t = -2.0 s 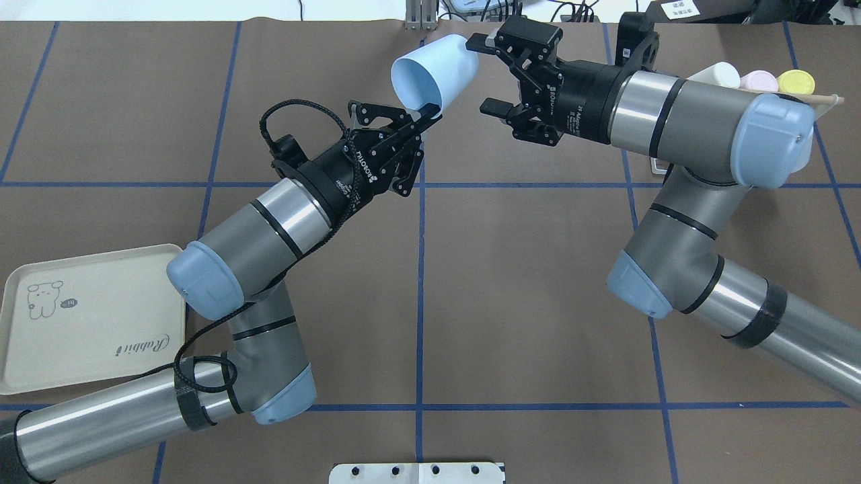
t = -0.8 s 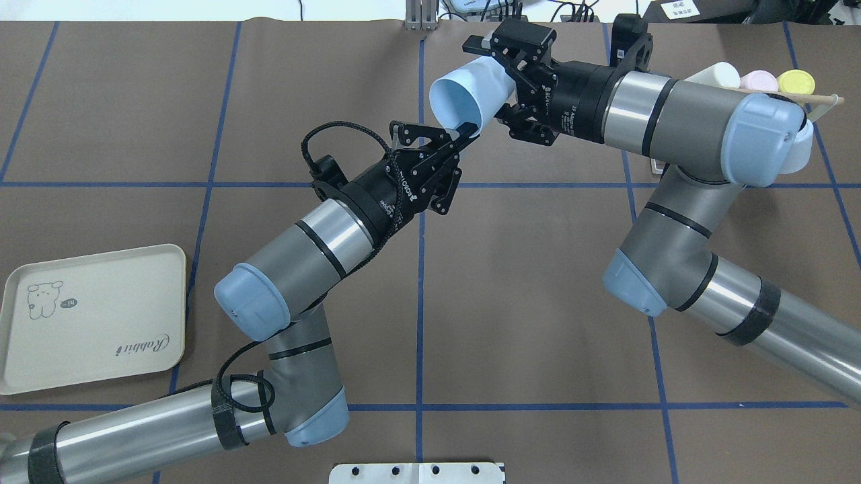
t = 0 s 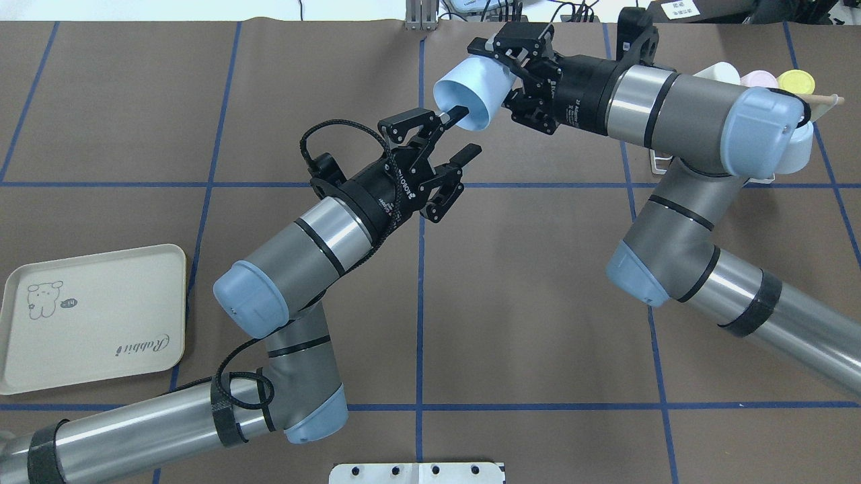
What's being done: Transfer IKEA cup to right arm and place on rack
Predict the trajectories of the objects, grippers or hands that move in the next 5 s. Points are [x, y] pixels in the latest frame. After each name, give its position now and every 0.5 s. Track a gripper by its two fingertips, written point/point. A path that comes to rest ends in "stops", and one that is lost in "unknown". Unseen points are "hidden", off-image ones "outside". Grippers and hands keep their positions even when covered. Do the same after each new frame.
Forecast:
light blue cup: [474, 91] [537, 25] [594, 0] [677, 4] [728, 25] [729, 49] [730, 73] [728, 87] [725, 98] [721, 108] [715, 116]
robot's left gripper: [475, 141]/[465, 112] [463, 139]/[441, 79] [428, 141]/[417, 88] [377, 146]/[383, 101] [337, 122]/[356, 73] [324, 120]/[343, 71] [321, 125]/[340, 77] [319, 129]/[339, 82] [319, 131]/[339, 84] [314, 137]/[333, 91] [312, 139]/[331, 93]
robot's right gripper: [472, 47]/[482, 86] outside/[546, 19] outside outside outside [722, 24]/[770, 27] [718, 59]/[766, 60] [718, 73]/[765, 73] [714, 78]/[760, 78] [707, 83]/[752, 83] [704, 90]/[748, 90]

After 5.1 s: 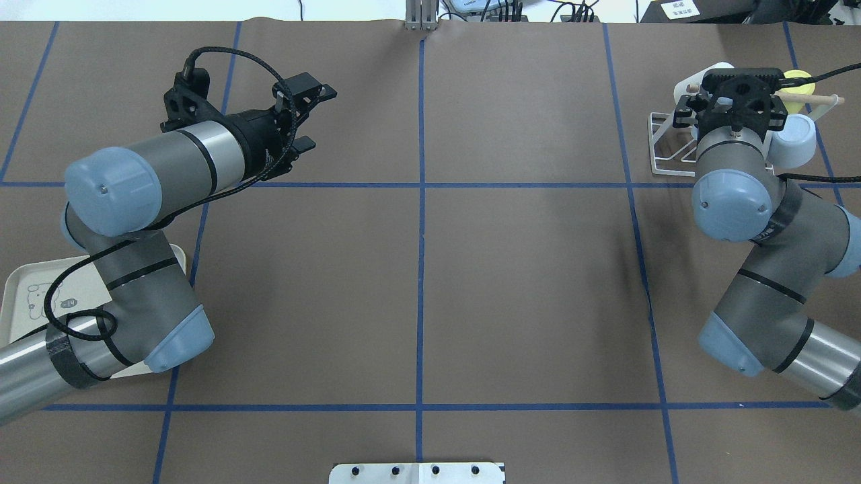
light blue cup: [714, 117] [708, 125] [706, 132] stops
robot's left gripper: [312, 139]/[331, 93] [312, 139]/[331, 94] [312, 140]/[331, 95] [312, 140]/[331, 95] [303, 132]/[324, 87] [226, 96]/[266, 64] [85, 73]/[144, 69] outside/[11, 125] outside outside outside
robot's right gripper: [703, 90]/[748, 90] [699, 93]/[743, 93] [698, 97]/[742, 97] [684, 98]/[744, 98] [665, 88]/[726, 89] [685, 78]/[747, 75] [759, 90]/[822, 76] outside outside outside outside

